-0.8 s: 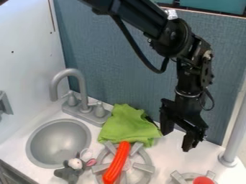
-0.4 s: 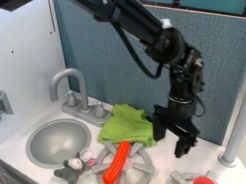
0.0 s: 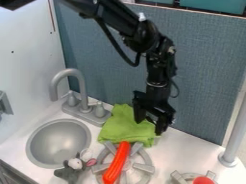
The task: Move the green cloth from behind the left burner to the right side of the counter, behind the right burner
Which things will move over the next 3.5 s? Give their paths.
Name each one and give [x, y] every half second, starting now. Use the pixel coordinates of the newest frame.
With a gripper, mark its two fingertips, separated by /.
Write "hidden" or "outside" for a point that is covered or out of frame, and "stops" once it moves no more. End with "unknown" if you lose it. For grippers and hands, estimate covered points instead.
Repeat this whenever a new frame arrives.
green cloth: [129, 126] [129, 126] [129, 126] [129, 127] [133, 128] [161, 133] [180, 144] [194, 152]
black robot gripper: [139, 122]/[158, 134] [124, 116]/[144, 126] [116, 117]/[136, 125] [121, 122]/[139, 128] [124, 132]/[143, 135] [158, 130]/[177, 138] [181, 144]/[200, 155] [199, 155]/[219, 169]

